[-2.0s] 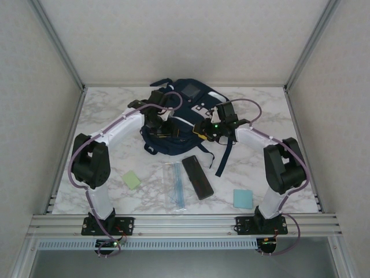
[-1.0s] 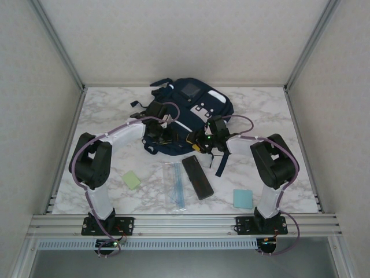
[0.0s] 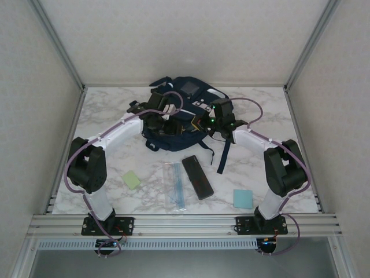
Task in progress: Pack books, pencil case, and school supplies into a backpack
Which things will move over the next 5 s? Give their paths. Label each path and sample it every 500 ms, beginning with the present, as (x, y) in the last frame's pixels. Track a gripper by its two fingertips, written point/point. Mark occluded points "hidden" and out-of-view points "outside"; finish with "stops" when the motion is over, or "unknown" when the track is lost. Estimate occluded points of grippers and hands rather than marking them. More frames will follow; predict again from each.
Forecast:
navy backpack: (186, 114) (186, 114) (186, 114) (186, 114) (187, 115) (188, 118) (190, 122) (200, 121) (205, 120) (202, 120) (199, 119)
black pencil case: (198, 177) (198, 177) (198, 177) (198, 177) (198, 177) (199, 179) (201, 181) (204, 185) stops
left gripper: (182, 130)/(173, 135) (185, 133)/(177, 138) (186, 129)/(180, 134) (175, 130)/(172, 132) (158, 123)/(157, 125) (160, 121)/(158, 123) (166, 120)/(165, 124) (185, 121)/(183, 125) (191, 126)/(189, 129) (183, 126)/(181, 127) (172, 119)/(171, 121)
right gripper: (192, 122)/(194, 126) (191, 120)/(194, 125) (192, 120)/(194, 124) (192, 121)/(195, 125) (199, 121)/(201, 125) (211, 116)/(215, 124) (223, 110)/(231, 123) (210, 120)/(217, 140) (201, 125)/(205, 135) (202, 126)/(205, 130) (201, 126)/(203, 130)

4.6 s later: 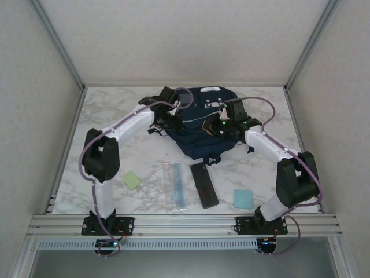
navy backpack: (202, 120) (199, 119) (198, 117) (198, 117) (197, 116) stops
black pencil case: (205, 185) (205, 185) (205, 185) (205, 185) (205, 185) (204, 179) (222, 155) (235, 137) stops
left gripper: (181, 125)/(179, 127) (170, 117)/(169, 119) (167, 117)/(166, 119) (166, 118)/(165, 121) (165, 120)/(164, 123) (173, 118)/(171, 122) (189, 118)/(186, 123) (202, 121)/(197, 127) (203, 127)/(198, 131) (201, 127)/(198, 129) (196, 115)/(194, 117)
right gripper: (203, 126)/(205, 130) (201, 126)/(203, 130) (197, 143)/(203, 144) (194, 165)/(205, 162) (190, 186)/(206, 180) (194, 182)/(208, 178) (214, 154)/(225, 156) (228, 134)/(238, 140) stops

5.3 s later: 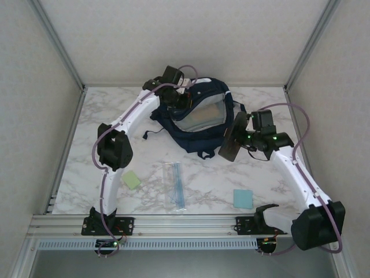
black pencil case: (234, 137) (219, 118) (211, 116) (204, 115) (196, 114) (195, 115) hidden hidden hidden hidden hidden
clear plastic ruler set pouch: (174, 187) (174, 187) (174, 187) (174, 187) (174, 187) (174, 187) (174, 187) (174, 187) (174, 187) (174, 186) (172, 171)
left gripper: (191, 103)/(190, 105) (191, 101)/(190, 104) (191, 99)/(190, 102) (191, 98)/(190, 100) (191, 96)/(190, 98) (191, 101)/(189, 104) (178, 108)/(177, 111) (158, 115)/(156, 120) (140, 122)/(138, 128) (134, 125)/(131, 132) (145, 130)/(143, 137)
right gripper: (228, 133)/(237, 139) (214, 113)/(225, 126) (208, 110)/(219, 125) (202, 108)/(212, 124) (196, 105)/(205, 122) (192, 133)/(203, 144) (180, 152)/(192, 157) (162, 165)/(176, 165) (155, 174)/(167, 171) (160, 173)/(167, 170) (169, 153)/(173, 152)

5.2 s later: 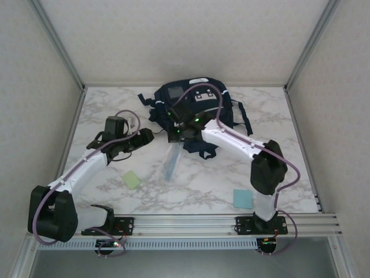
navy backpack: (194, 114) (194, 114) (194, 114) (194, 114) (194, 114) (194, 114) (194, 114) (194, 113) (193, 113) (192, 117) (191, 123)
clear plastic ruler set pouch: (171, 162) (178, 152) (176, 146) (181, 130) (191, 126) (198, 124) (223, 128) (245, 131) (244, 131) (234, 128) (215, 123)
left gripper: (153, 133)/(151, 140) (176, 138)/(175, 143) (179, 136)/(178, 139) (182, 124)/(182, 126) (193, 119)/(192, 121) (200, 115)/(199, 117) (205, 119)/(203, 123) (208, 123)/(205, 127) (203, 118)/(202, 120) (198, 104)/(197, 106) (201, 104)/(199, 107)
right gripper: (175, 141)/(178, 141) (178, 132)/(181, 131) (182, 129)/(185, 131) (189, 128)/(190, 135) (189, 132)/(190, 137) (196, 133)/(197, 135) (219, 136)/(220, 139) (238, 140)/(239, 143) (237, 141)/(238, 144) (229, 136)/(231, 139) (216, 126)/(220, 130)

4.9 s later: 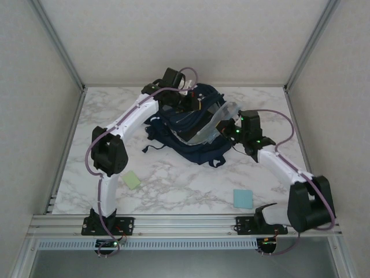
navy backpack: (191, 123) (191, 124) (191, 125) (191, 124) (192, 124) (201, 124) (204, 125) (204, 124) (204, 124) (206, 125) (207, 125)
left gripper: (201, 104)/(199, 107) (201, 103)/(197, 108) (201, 102)/(195, 110) (162, 102)/(149, 118) (163, 109)/(154, 122) (174, 119)/(162, 132) (169, 115)/(157, 130) (153, 122)/(141, 141) stops
right gripper: (217, 126)/(219, 129) (214, 124)/(223, 133) (210, 122)/(226, 138) (205, 137)/(224, 153) (201, 136)/(219, 150) (214, 124)/(228, 136) (208, 124)/(221, 133) (163, 145)/(176, 146) (160, 141)/(172, 144) (169, 144)/(177, 146) (188, 146)/(195, 147)

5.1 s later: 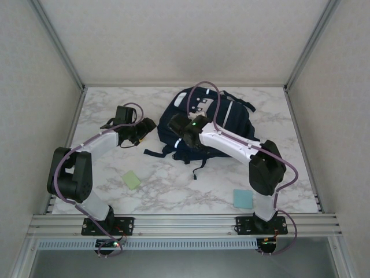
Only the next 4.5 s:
navy backpack: (207, 125) (207, 125) (207, 125) (207, 125) (211, 127) (214, 128) (216, 128) (217, 128) (214, 125) (200, 119)
left gripper: (155, 123)/(140, 141) (157, 122)/(143, 140) (160, 123)/(146, 141) (165, 124)/(151, 141) (171, 126)/(167, 133) (168, 117)/(162, 126) (179, 122)/(169, 135) (189, 128)/(176, 143) (183, 126)/(175, 136) (169, 116)/(160, 125)
right gripper: (190, 147)/(198, 148) (184, 142)/(200, 148) (186, 142)/(201, 147) (188, 143)/(203, 146) (191, 144)/(203, 146) (202, 154)/(208, 153) (204, 156)/(209, 155) (205, 158)/(208, 156) (204, 161)/(207, 160) (205, 162)/(208, 160)

